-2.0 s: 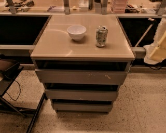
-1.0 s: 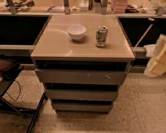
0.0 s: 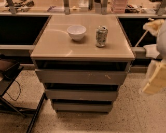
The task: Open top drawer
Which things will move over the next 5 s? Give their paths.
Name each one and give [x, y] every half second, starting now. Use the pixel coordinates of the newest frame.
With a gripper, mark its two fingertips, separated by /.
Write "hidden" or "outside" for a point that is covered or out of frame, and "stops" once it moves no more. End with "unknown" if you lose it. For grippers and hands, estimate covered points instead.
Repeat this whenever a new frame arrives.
robot gripper: [144, 26]/[142, 92] [138, 54]/[132, 106] [129, 60]/[122, 104] [121, 61]/[113, 101] [111, 61]/[105, 98] [104, 60]/[99, 96] [99, 61]/[94, 95] [97, 60]/[93, 94] [98, 61]/[93, 94] [100, 66]/[94, 95] [103, 68]/[96, 96]

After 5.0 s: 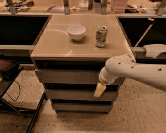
robot gripper: [103, 68]/[96, 96] [101, 64]/[94, 91] [99, 62]/[92, 88] [98, 65]/[91, 89] [98, 66]/[91, 90] [98, 69]/[92, 86] [98, 72]/[94, 82] [98, 74]/[94, 84] [98, 74]/[94, 84] [97, 74]/[94, 84] [97, 76]/[94, 87]

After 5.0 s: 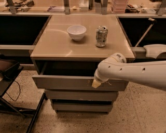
gray scratched drawer: [81, 77] [81, 77] [81, 78] [80, 79] [80, 79] [80, 80] [80, 80] [80, 82] [80, 83] [80, 83] [80, 84]
robot gripper: [97, 76]/[94, 87] [97, 78]/[94, 88] [97, 79]/[94, 90] [97, 81]/[93, 92] [97, 81]/[93, 92] [97, 82]/[93, 92] [97, 82]/[93, 93] [97, 85]/[93, 96] [98, 86]/[94, 98] [99, 86]/[95, 98] [99, 88]/[95, 100]

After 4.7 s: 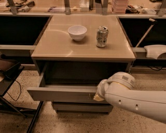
gray scratched drawer: [80, 84] [80, 84] [80, 85] [80, 86] [80, 87] [80, 87] [80, 88] [80, 89] stops
robot gripper: [99, 87]/[95, 99] [99, 88]/[96, 100] [99, 89]/[96, 102] [99, 89]/[96, 103] [100, 91]/[97, 104] [100, 92]/[98, 105] [101, 92]/[98, 106] [101, 95]/[99, 109] [102, 96]/[99, 110] stops

